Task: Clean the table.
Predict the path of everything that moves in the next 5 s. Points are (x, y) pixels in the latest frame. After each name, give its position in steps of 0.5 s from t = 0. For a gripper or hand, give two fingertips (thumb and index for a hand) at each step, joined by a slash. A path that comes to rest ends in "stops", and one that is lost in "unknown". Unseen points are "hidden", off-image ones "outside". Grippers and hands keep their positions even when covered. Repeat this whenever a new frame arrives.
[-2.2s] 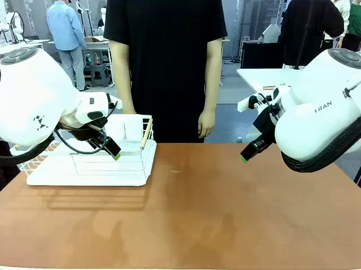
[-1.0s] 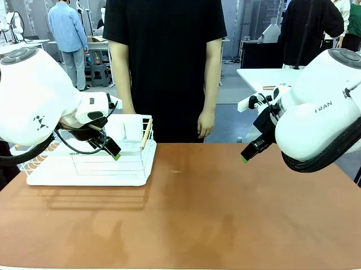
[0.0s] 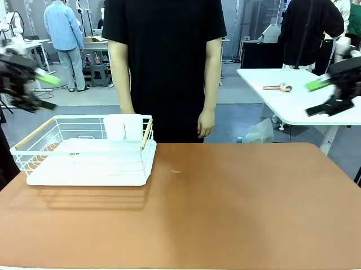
pink lint roller: (280, 88) (280, 88) (280, 88) (280, 88) (280, 88) (280, 88) (243, 88) (196, 88) (150, 89) (118, 93) (89, 98)
hand on the left: (135, 129)/(132, 136) (135, 130)/(132, 136) (135, 131)/(132, 138) (148, 136)/(145, 142) (187, 135)/(180, 140) (221, 119)/(215, 125) (204, 109)/(200, 112) (175, 101)/(174, 99) (146, 92)/(148, 86) (116, 91)/(114, 91) (85, 92)/(77, 100)
hand on the right: (199, 133)/(200, 138) (198, 133)/(199, 138) (197, 130)/(198, 135) (204, 119)/(205, 124) (238, 93)/(243, 96) (266, 86)/(270, 88) (241, 83)/(244, 87) (205, 79)/(206, 85) (169, 75)/(168, 84) (187, 102)/(187, 109) (219, 137)/(221, 142)
robot's left gripper: (53, 84)/(54, 108) outside outside outside stops
robot's right gripper: (311, 113)/(313, 88) outside outside outside stops

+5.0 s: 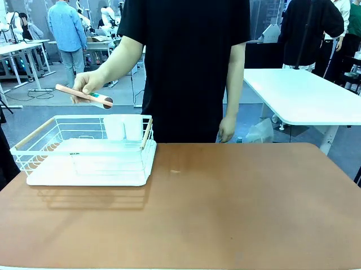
pink lint roller: (89, 98) (81, 98) (76, 100) (73, 101) (70, 102) (68, 103) (69, 104) (70, 105) stops
hand on the left: (85, 92)/(77, 100) (76, 93)/(67, 102) (72, 94)/(62, 103) (69, 95)/(58, 104) (67, 96)/(56, 104) (66, 97)/(55, 105) (66, 98)/(55, 105) (67, 99)/(56, 106) (68, 99)/(58, 107) (63, 95)/(56, 97) (64, 96)/(60, 103)
hand on the right: (219, 137)/(221, 142) (213, 137)/(215, 142) (209, 137)/(210, 142) (204, 138)/(205, 142) (202, 138)/(203, 142) (202, 138)/(203, 142) (202, 138)/(203, 142) (202, 138)/(203, 142) (202, 138)/(203, 142) stops
robot's left gripper: outside outside outside (26, 73)/(18, 105) (51, 81)/(39, 110) (58, 84)/(45, 111) (62, 86)/(48, 111) (62, 93)/(54, 107) (59, 98)/(57, 101) stops

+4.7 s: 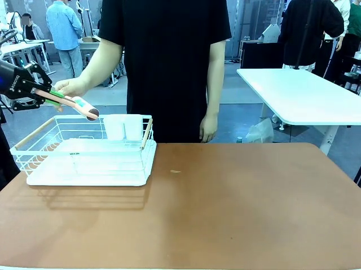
pink lint roller: (72, 105) (72, 105) (72, 105) (72, 105) (72, 105) (72, 105) (72, 105) (71, 104) (58, 111) (59, 131) (60, 142)
white dish rack: (86, 152) (86, 152) (91, 150) (115, 139) (138, 129) (173, 114) (205, 112) (206, 101) (184, 90) stops
hand on the left: (59, 92)/(54, 90) (75, 103)/(72, 112) (115, 121)/(110, 129) (116, 116)/(111, 124) (118, 111)/(111, 119) (131, 100)/(125, 115) (152, 103)/(149, 119) (153, 97)/(153, 113) (136, 85)/(136, 101) stops
hand on the right: (200, 138)/(202, 142) (197, 138)/(198, 143) (190, 137)/(192, 142) (197, 128)/(200, 139) (204, 119)/(209, 135) (225, 103)/(232, 126) (248, 100)/(255, 111) (240, 85)/(245, 103) (218, 77)/(221, 91) (221, 77)/(225, 92) (224, 76)/(227, 91)
robot's left gripper: (61, 97)/(58, 102) (61, 97)/(58, 102) (61, 97)/(58, 102) (61, 97)/(58, 102) (61, 97)/(58, 102) (61, 97)/(58, 102) (61, 97)/(58, 102) (61, 95)/(57, 101) (49, 99)/(44, 102) (51, 127)/(46, 129) (52, 131)/(48, 132)

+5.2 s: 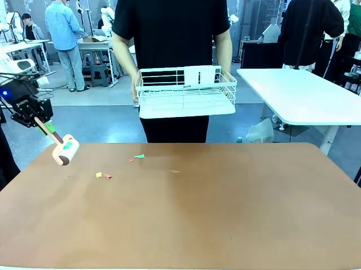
pink lint roller: (60, 144) (64, 160) (68, 166) (78, 168) (92, 166) (106, 160) (113, 150) (84, 125) (57, 114) (46, 113) (46, 113)
red paper scrap: (108, 177) (108, 177) (108, 177) (108, 177) (113, 171) (122, 162) (125, 148) (99, 124) (71, 115) (60, 115) (59, 114)
robot's left gripper: (53, 135)/(48, 136) (56, 149)/(52, 151) (61, 155)/(57, 157) (68, 157)/(64, 160) (89, 160)/(85, 163) (109, 160)/(105, 163) (106, 141)/(102, 144) (72, 105)/(69, 109) (33, 98)/(29, 101) (40, 102)/(36, 104) (36, 100)/(31, 102)

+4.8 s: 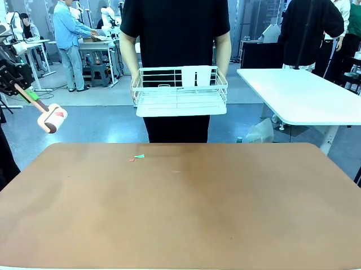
pink lint roller: (46, 113) (46, 113) (55, 115) (62, 124) (70, 132) (75, 140) (79, 149) (92, 151) (108, 151) (123, 151) (138, 151)
red paper scrap: (59, 114) (59, 114) (67, 117) (74, 125) (80, 133) (86, 142) (90, 151) hidden hidden hidden (147, 150)
robot's left gripper: (36, 100)/(32, 102) (36, 100)/(32, 102) (46, 103)/(41, 106) (70, 112)/(66, 114) (66, 118)/(62, 119) (69, 131)/(65, 132) (72, 139)/(68, 141) (83, 141)/(79, 143) (102, 141)/(98, 143) (116, 142)/(112, 144) (133, 142)/(129, 145)

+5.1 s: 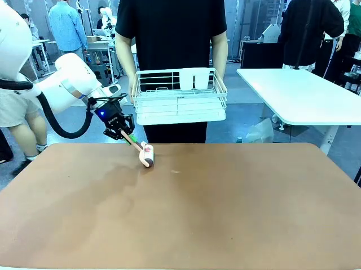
pink lint roller: (142, 151) (151, 151) (155, 142) (151, 109) (114, 92) (62, 82) (40, 108) (18, 134) (14, 139) stops
white dish rack: (180, 97) (180, 97) (180, 97) (180, 97) (179, 97) (176, 98) (175, 99) (174, 100) (171, 101) (167, 103) (167, 120)
green paper scrap: hidden (159, 147) (165, 141) (162, 112) (128, 95) (78, 87) (57, 109) (37, 132) (33, 136) stops
hand on the left: (135, 87)/(133, 103) (135, 87)/(133, 103) (135, 87)/(133, 103) (135, 87)/(132, 103) (133, 87)/(130, 104) (131, 88)/(128, 104) (130, 89)/(126, 105) (129, 90)/(125, 106) (126, 92)/(121, 107) (122, 94)/(118, 109) (118, 110)/(113, 126)
hand on the right: (218, 82)/(221, 96) (218, 82)/(221, 96) (219, 82)/(221, 96) (219, 82)/(221, 96) (218, 82)/(221, 96) (218, 83)/(220, 97) (217, 85)/(220, 99) (217, 86)/(219, 100) (215, 87)/(218, 102) (212, 89)/(216, 104) (216, 103)/(220, 118)
robot's left gripper: (135, 143)/(131, 145) (144, 143)/(140, 145) (152, 135)/(148, 137) (146, 95)/(141, 98) (120, 82)/(115, 84) (36, 55)/(30, 56) outside outside stops

